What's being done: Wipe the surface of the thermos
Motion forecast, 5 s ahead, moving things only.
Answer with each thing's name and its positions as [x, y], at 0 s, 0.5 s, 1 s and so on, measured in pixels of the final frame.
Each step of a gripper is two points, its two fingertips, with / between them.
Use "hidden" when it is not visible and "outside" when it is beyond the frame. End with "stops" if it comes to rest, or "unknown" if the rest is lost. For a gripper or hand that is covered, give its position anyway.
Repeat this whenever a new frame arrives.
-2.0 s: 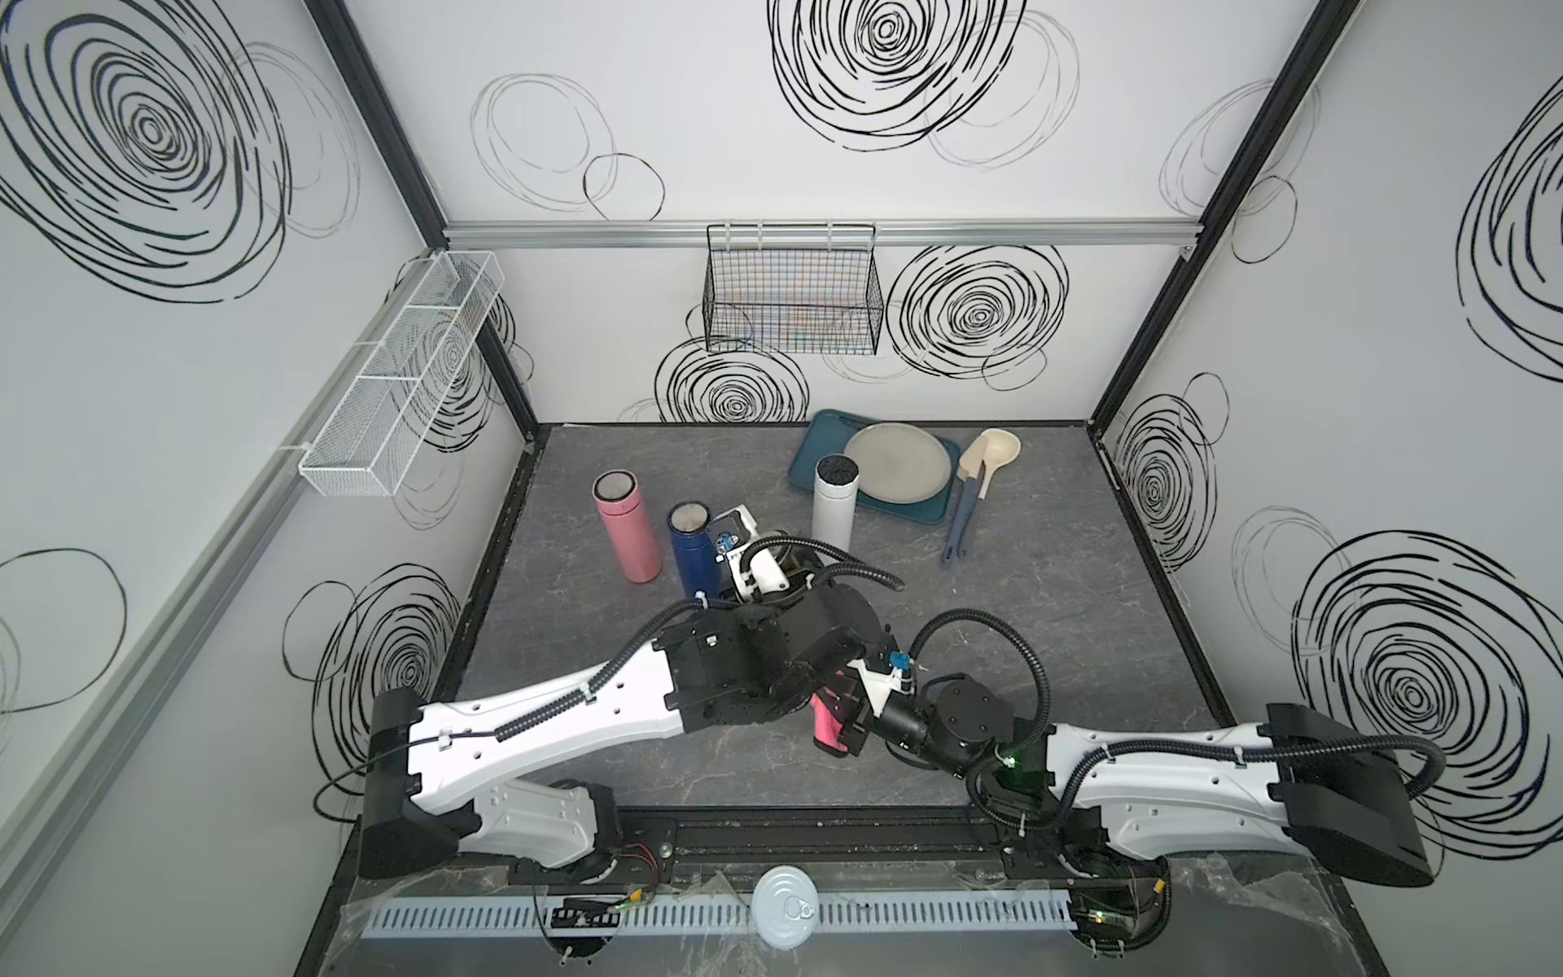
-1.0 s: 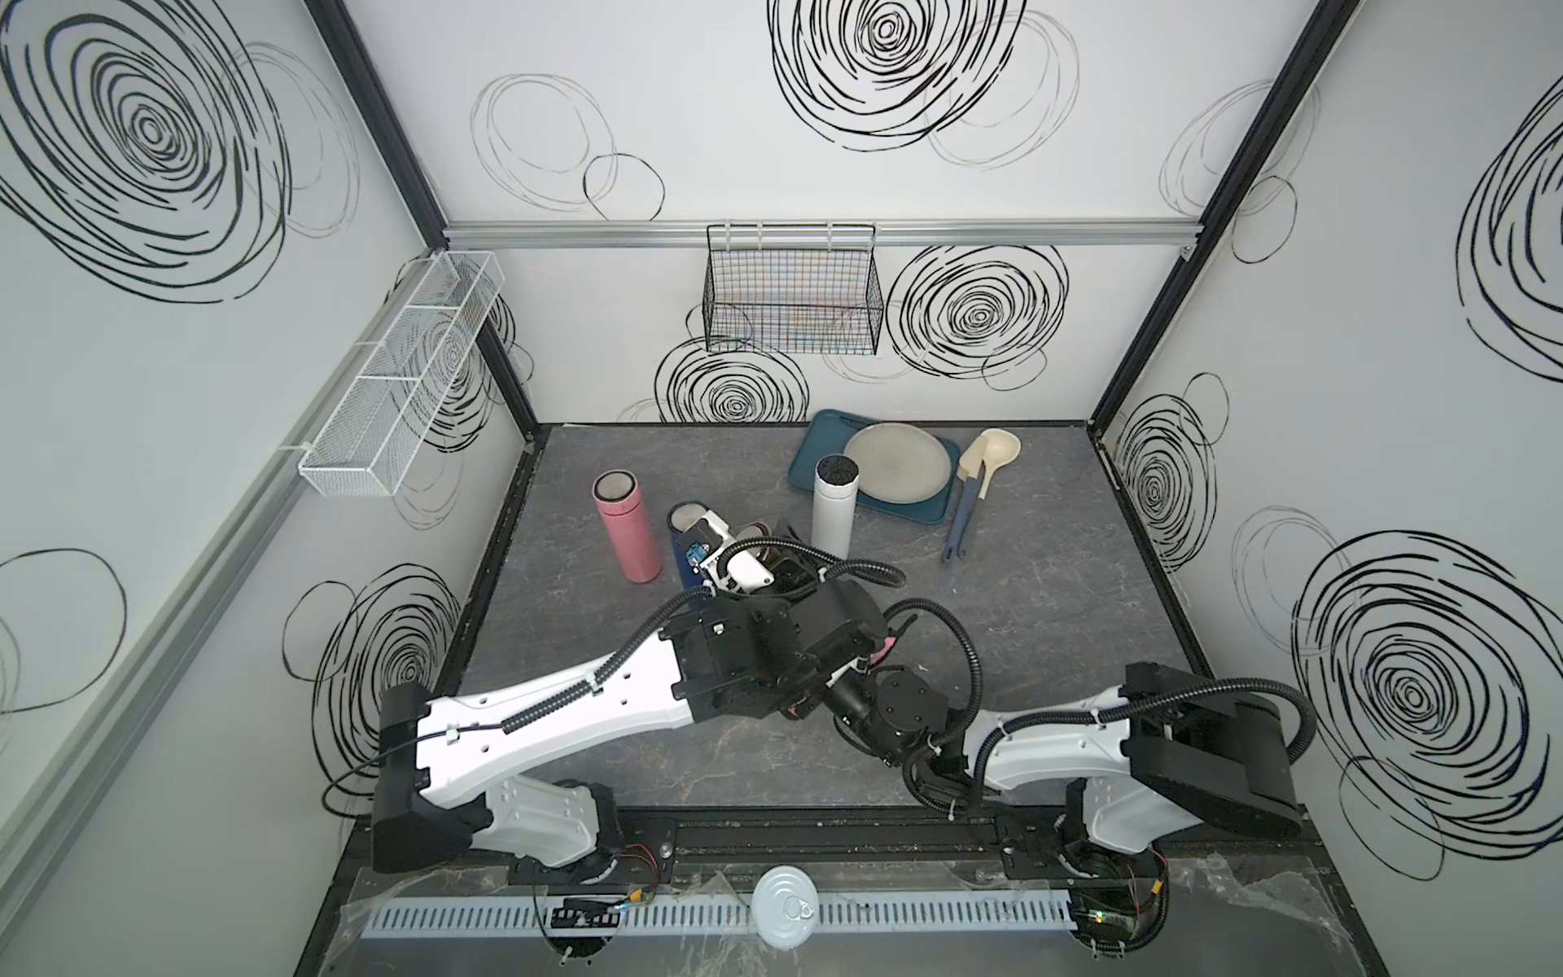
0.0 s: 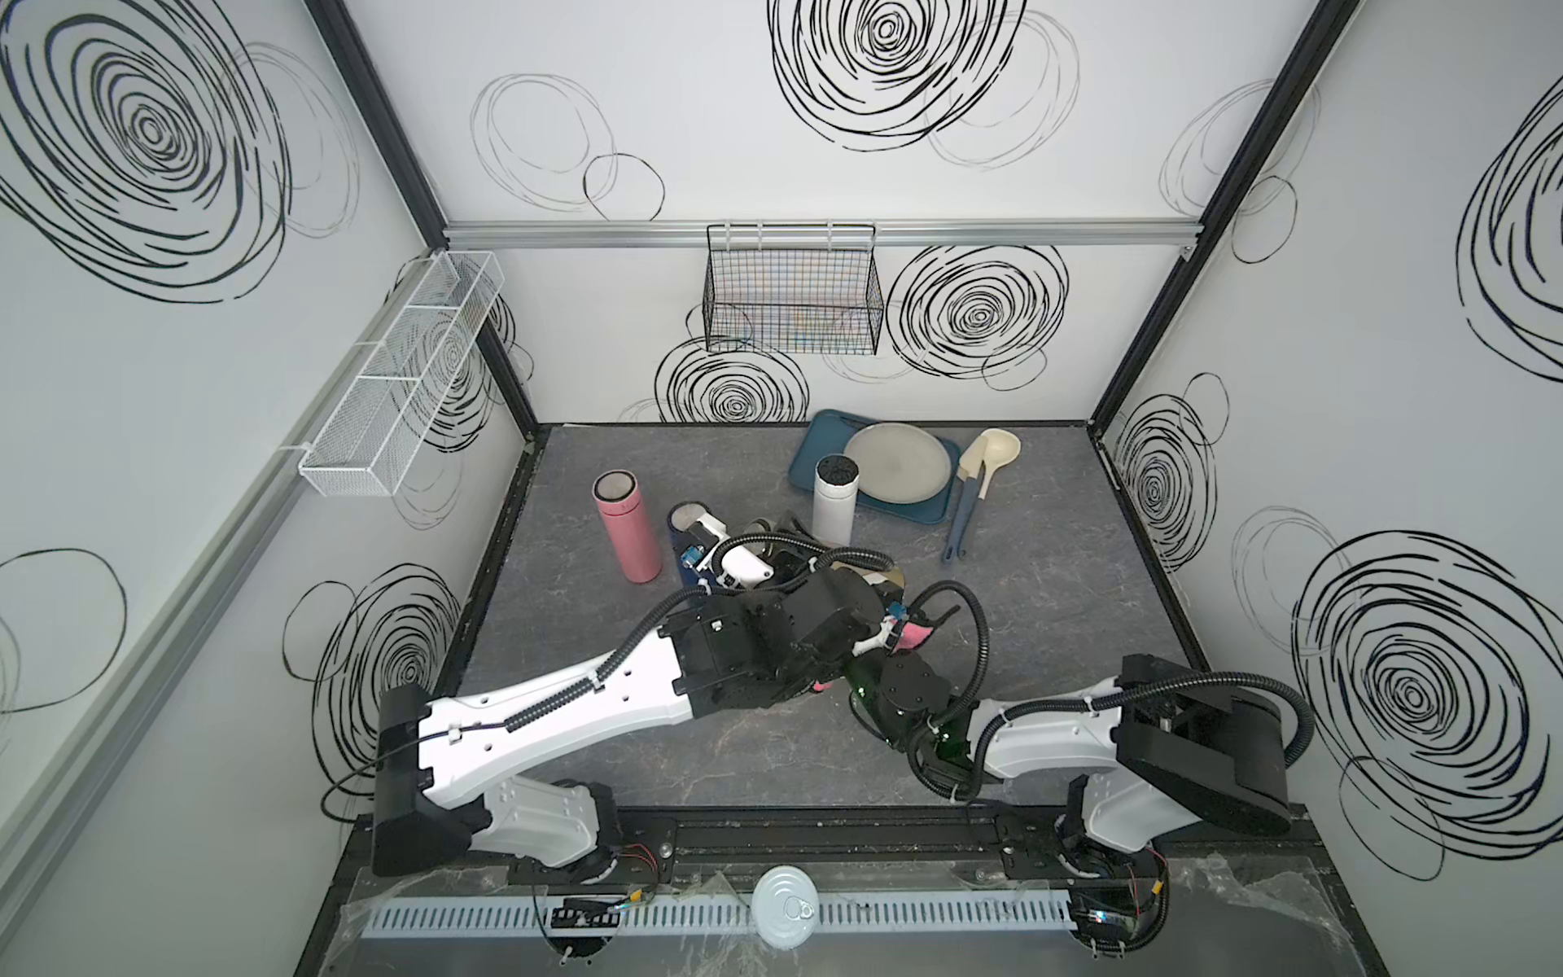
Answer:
gold thermos: [860, 598] [850, 589] hidden hidden hidden [816, 603] [835, 613] [840, 625] hidden hidden hidden
pink cloth: [874, 650] [857, 637] [874, 634] [891, 630] [887, 628] [882, 625] [894, 642] [887, 635] [869, 636] [852, 637] [838, 636]
robot's left gripper: [758, 554]/[791, 519] [755, 548]/[786, 511] [773, 541]/[809, 510] [770, 563]/[820, 552] [769, 543]/[819, 539] [781, 542]/[826, 553] [812, 553]/[853, 579] [828, 561]/[866, 597] [831, 605]/[859, 650] [830, 604]/[856, 649] [816, 595]/[844, 638]
robot's right gripper: [817, 594]/[821, 593] [780, 578]/[784, 576] [845, 614]/[850, 612] [867, 602]/[872, 602] [863, 590]/[868, 589] [862, 595]/[866, 594] [870, 616]/[874, 616] [863, 606]/[866, 605] [881, 588]/[884, 586] [825, 650]/[828, 645] [814, 628]/[817, 624]

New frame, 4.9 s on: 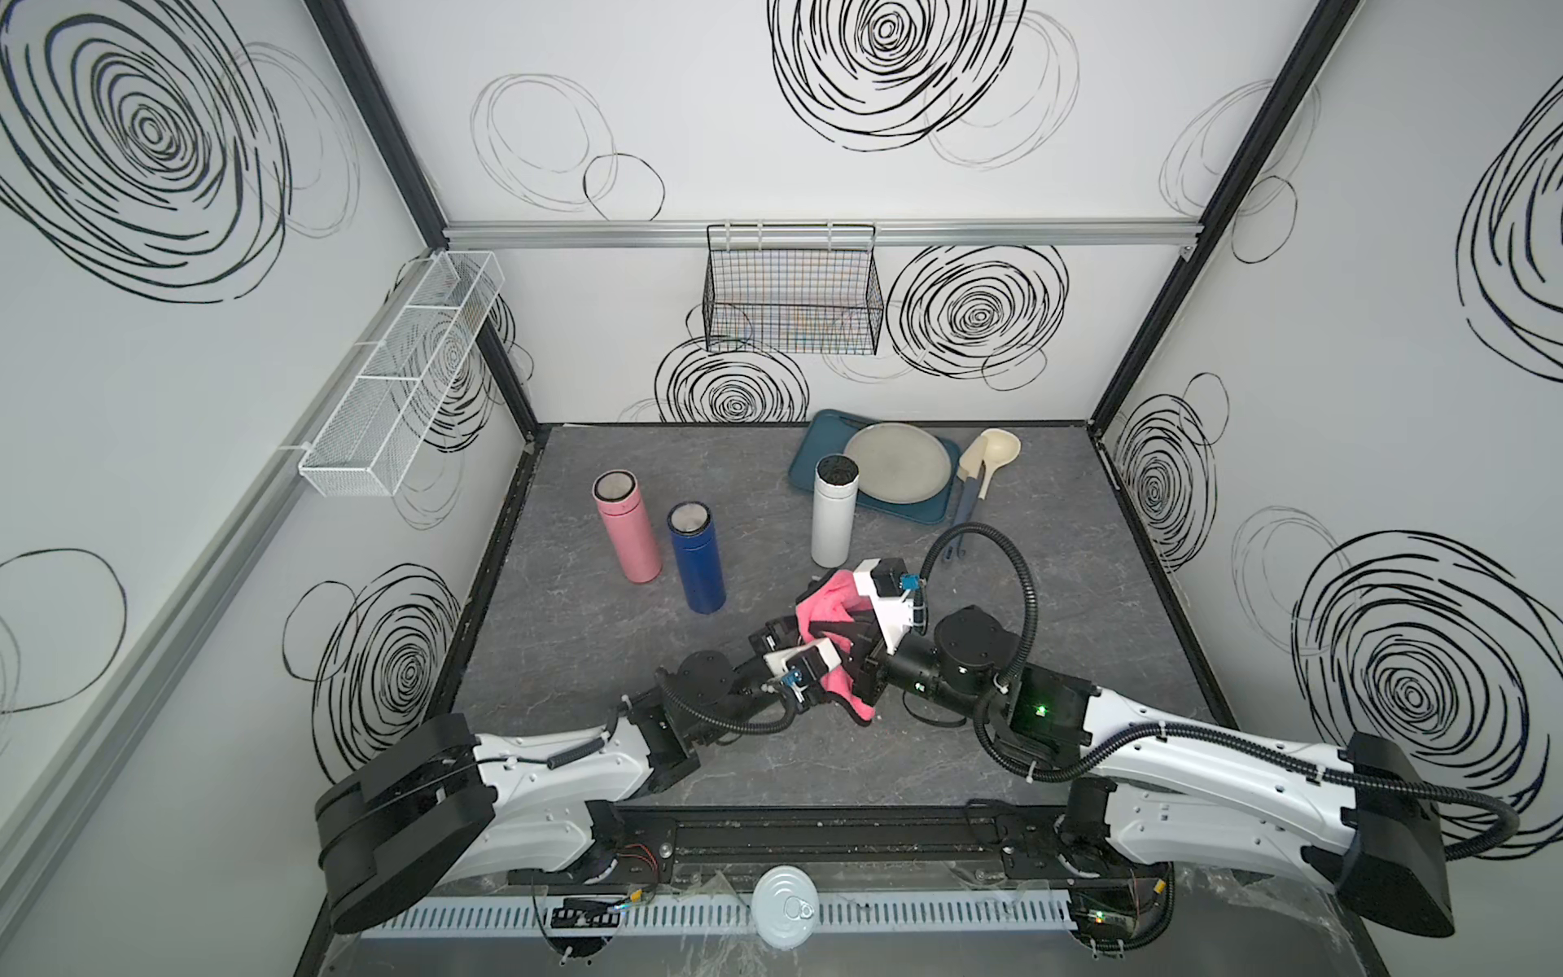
pink cloth: [838, 637] [839, 631] [838, 626] [834, 623] [834, 627] [838, 638] [845, 653] [852, 667] [859, 655] [847, 666] [836, 676]
robot's left gripper: [828, 607]/[853, 653] [840, 629]/[862, 677] [830, 618]/[853, 664] [830, 621]/[854, 668] [830, 625]/[853, 673] [828, 618]/[852, 666] [775, 568]/[815, 607] [721, 549]/[761, 569] stops
robot's right gripper: [811, 625]/[815, 621] [809, 632]/[813, 627] [801, 634]/[805, 630] [807, 620]/[810, 616] [814, 617]/[818, 613] [838, 612]/[842, 608] [890, 619]/[894, 618] [838, 646]/[841, 643] [825, 642]/[828, 639] [823, 649]/[826, 645] [833, 631]/[836, 627]

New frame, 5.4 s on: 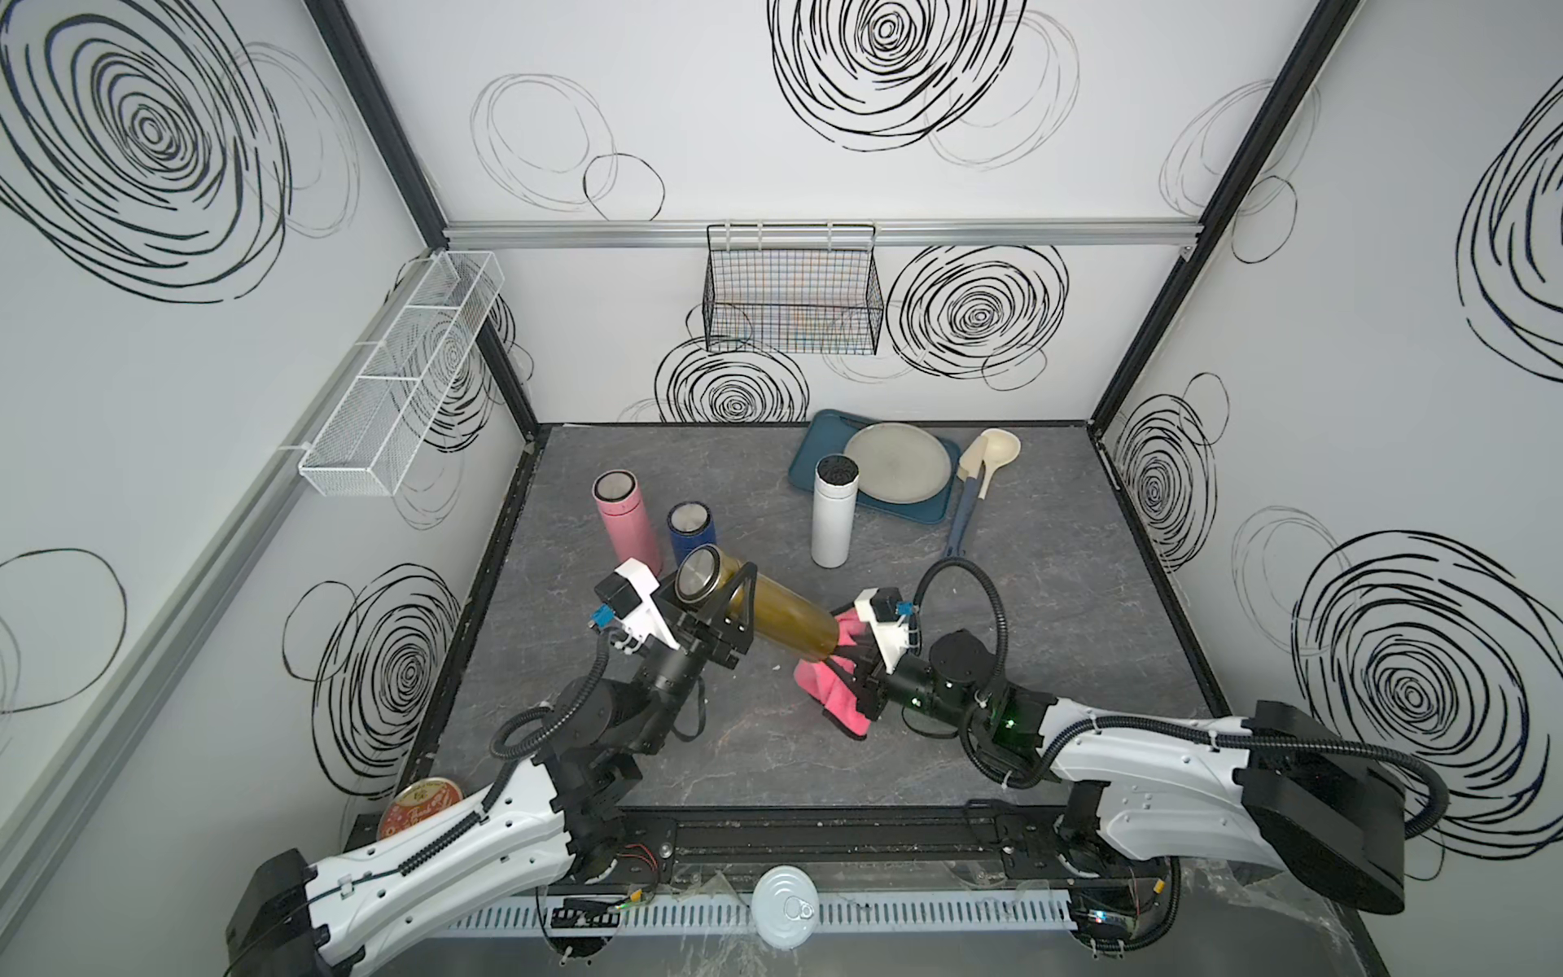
gold thermos: [762, 606] [759, 606] [757, 606] [755, 603] [698, 634] hidden hidden hidden [545, 552] stops
pink cloth: [833, 674] [833, 681] [823, 694] [845, 669] [971, 614] [1013, 605] [1033, 608] stops
robot's left gripper: [717, 548]/[752, 563] [716, 546]/[751, 560] [714, 544]/[750, 558] [710, 543]/[749, 555] [667, 577]/[715, 580] [559, 600]/[606, 582] [509, 566]/[554, 543] [518, 524]/[561, 506] [497, 525]/[560, 497] [466, 484]/[535, 450] [539, 459]/[604, 445]
robot's right gripper: [817, 651]/[820, 647] [814, 660]/[817, 656] [799, 665]/[803, 662] [829, 644]/[832, 641] [976, 570]/[981, 571] [1035, 582]/[1040, 584] [1029, 579]/[1034, 581] stops

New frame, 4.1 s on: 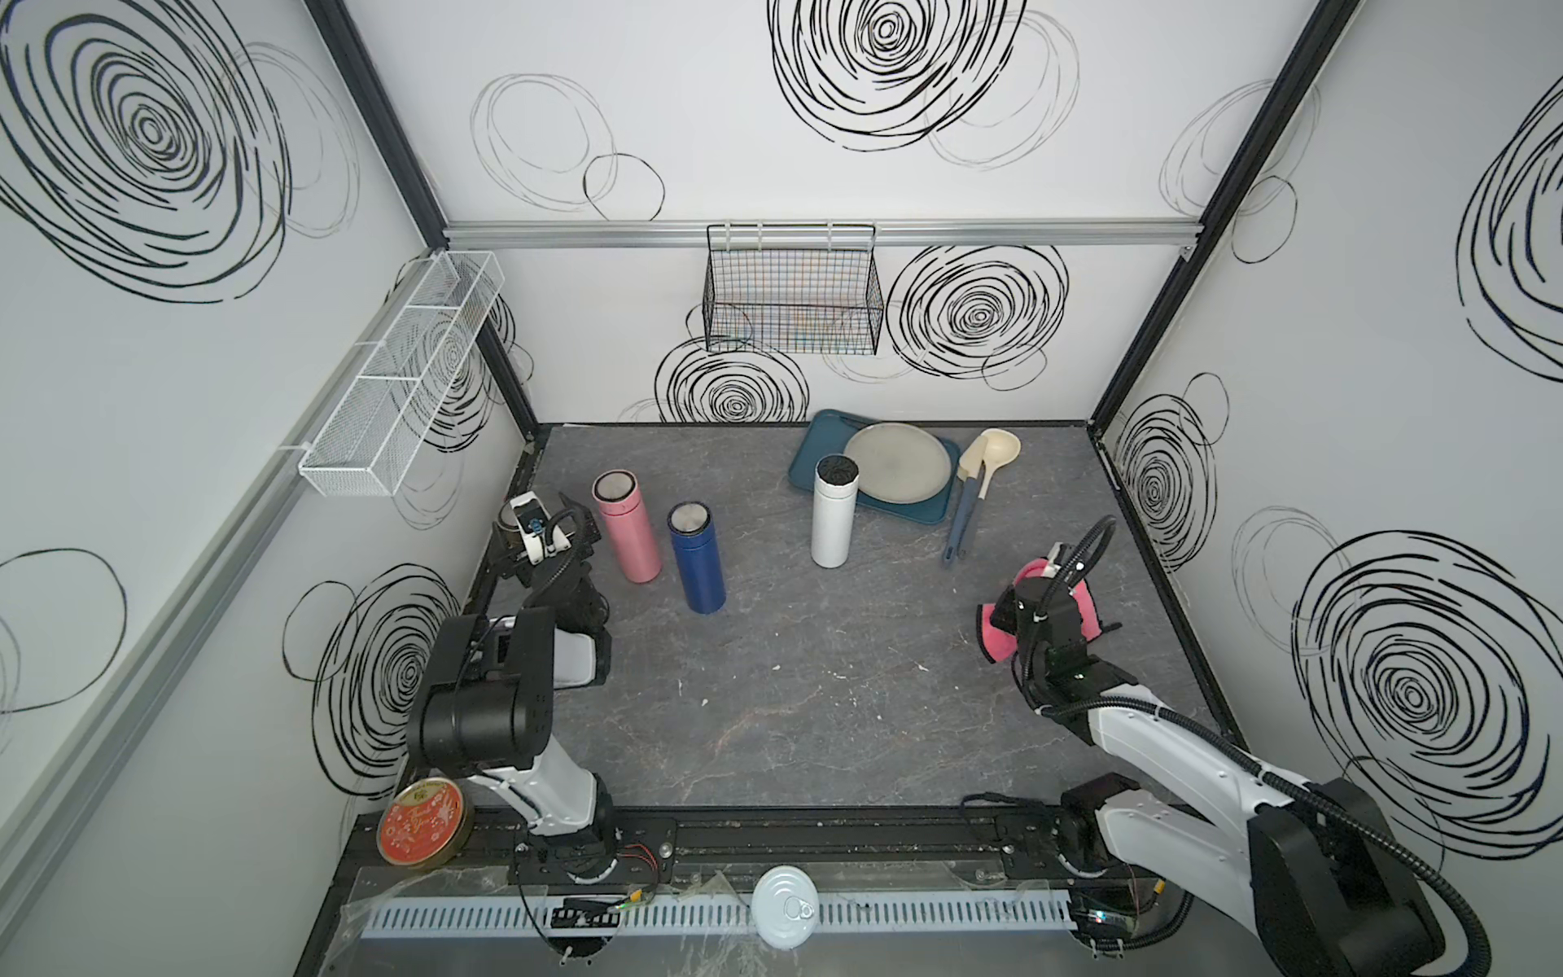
pink thermos: [628, 525] [628, 525] [628, 525] [628, 525] [628, 525] [628, 525] [624, 519] [593, 501] [669, 510] [796, 602] [825, 636]
pink cloth: [1035, 611] [1035, 611] [1034, 611] [1033, 611] [1033, 611] [1033, 611] [1033, 611] [1033, 611] [1011, 598] [958, 620] [934, 651]
robot's left gripper: [496, 524]/[560, 496] [474, 482]/[544, 449] [546, 460]/[611, 448] [572, 480]/[633, 468] [590, 495]/[645, 485] [594, 484]/[642, 476] [597, 483]/[638, 475] [533, 467]/[578, 447] [629, 453]/[683, 457] [827, 554]/[870, 593] [797, 558]/[838, 580]
robot's right gripper: [1024, 583]/[1029, 585] [1021, 583]/[1027, 585] [1020, 583]/[1025, 585] [1020, 582]/[1025, 584] [1020, 582]/[1025, 584] [1020, 582]/[1025, 584] [1020, 582]/[1025, 584] [1020, 583]/[1025, 585] [1013, 567]/[1018, 569] [944, 576]/[949, 575] [920, 646]/[924, 644]

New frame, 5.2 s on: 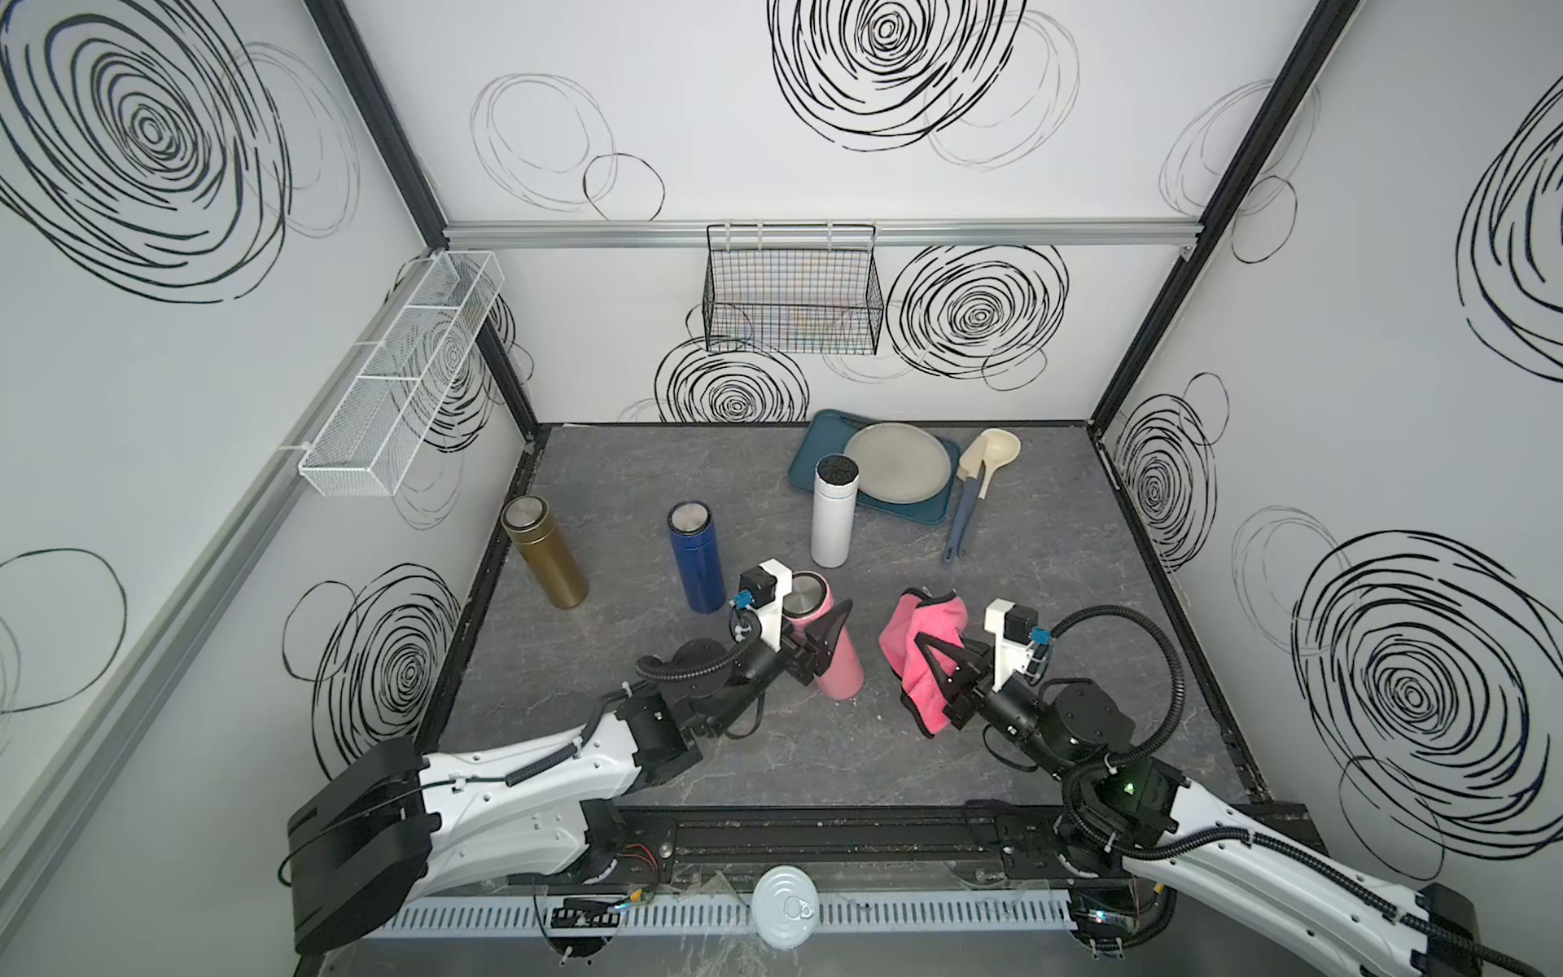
pink thermos: [821, 635] [827, 635] [829, 635] [827, 635] [828, 635] [828, 625] [830, 623] [830, 621] [840, 636] [857, 659] [855, 661]
pink cloth: [926, 657] [898, 672] [878, 687] [869, 702] [864, 713] [856, 696] [861, 694] [870, 692] [891, 681] [891, 629] [901, 655]
robot's left gripper: [810, 574]/[849, 600] [818, 573]/[855, 603] [827, 579]/[864, 613] [824, 581]/[862, 616] [822, 576]/[860, 611] [821, 566]/[858, 601] [825, 561]/[862, 599] [826, 564]/[862, 604] [833, 575]/[868, 616] [868, 609]/[893, 658] [862, 606]/[886, 655]
robot's right gripper: [915, 639]/[918, 637] [872, 674]/[876, 671] [848, 660]/[851, 656] [837, 686]/[841, 682] [840, 690]/[844, 687] [831, 672]/[835, 668] [835, 664]/[838, 661] [846, 673]/[848, 670] [874, 657]/[876, 655] [875, 609]/[877, 607] [882, 624]/[884, 621]

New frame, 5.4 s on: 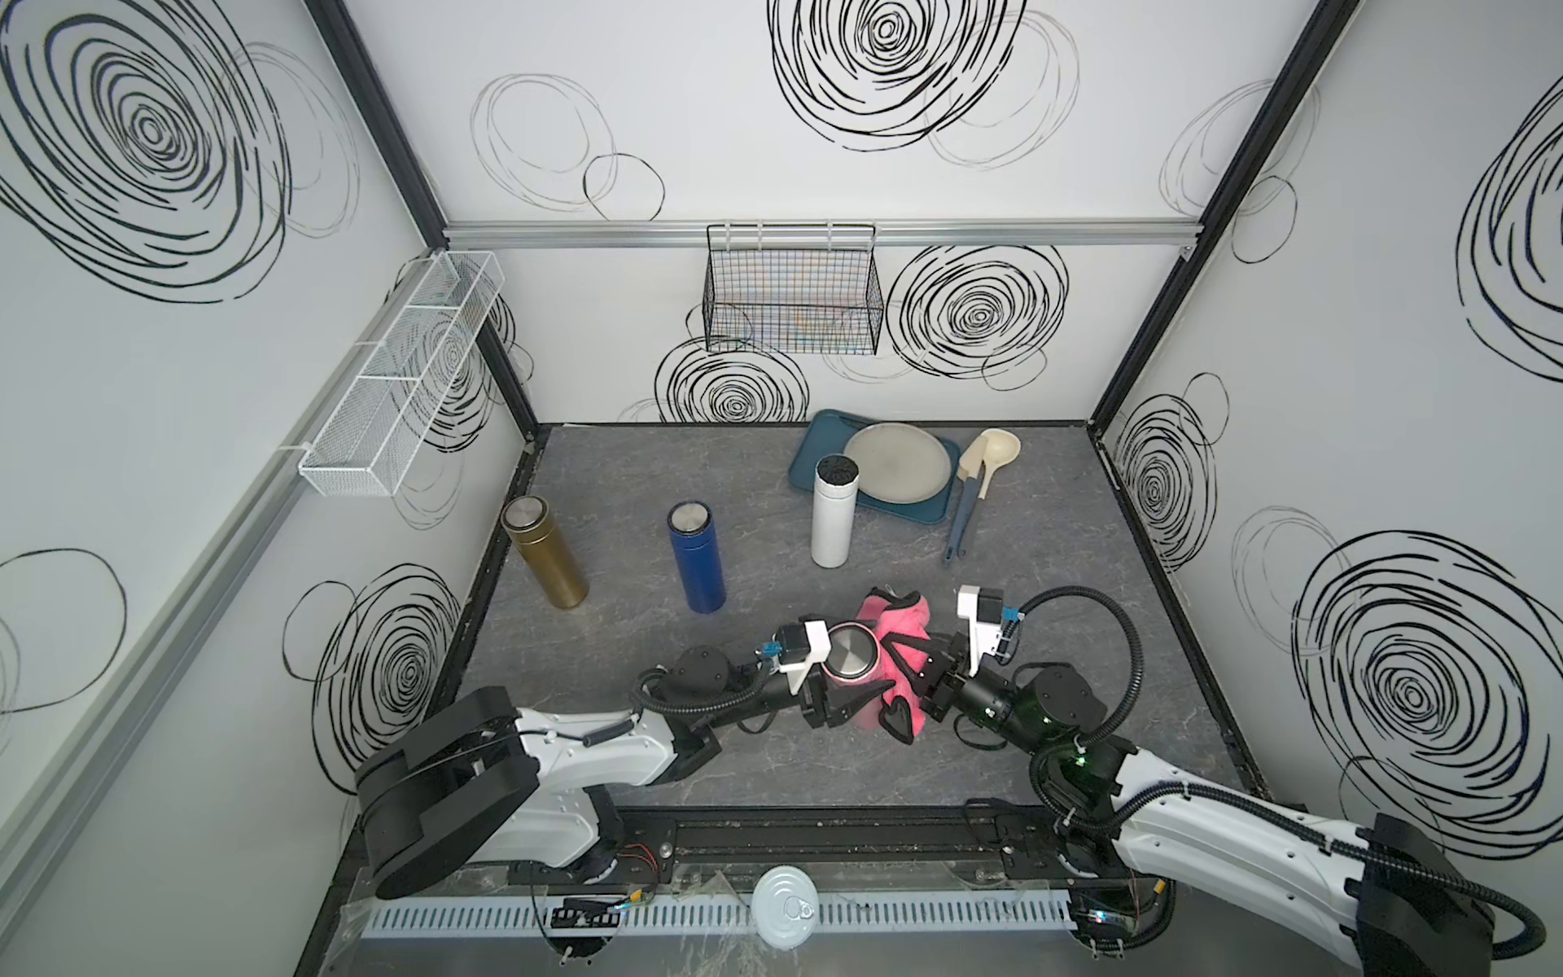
pink thermos: [860, 669] [864, 669] [860, 676] [858, 668] [857, 661] [853, 656] [850, 657] [854, 671] [855, 682] [848, 688] [843, 699]
pink cloth: [896, 657] [896, 625] [894, 653] [897, 665] [895, 666] [889, 644] [899, 642] [885, 640] [874, 638] [869, 644] [862, 657]
robot's left gripper: [876, 623]/[893, 677] [886, 619]/[902, 674] [884, 632]/[899, 684] [880, 615]/[897, 671] [869, 613]/[887, 669] [864, 612]/[884, 668] [861, 612]/[881, 671] [875, 634]/[888, 696] [879, 647]/[885, 706] [874, 654]/[875, 709] [873, 686]/[863, 738]
robot's right gripper: [880, 638]/[881, 635] [884, 618]/[885, 614] [885, 636]/[887, 634] [899, 621]/[900, 618] [875, 643]/[877, 641] [875, 640]/[876, 637] [893, 626]/[894, 623] [884, 646]/[886, 644] [868, 639]/[870, 637] [852, 630]/[854, 627] [839, 647]/[842, 644]

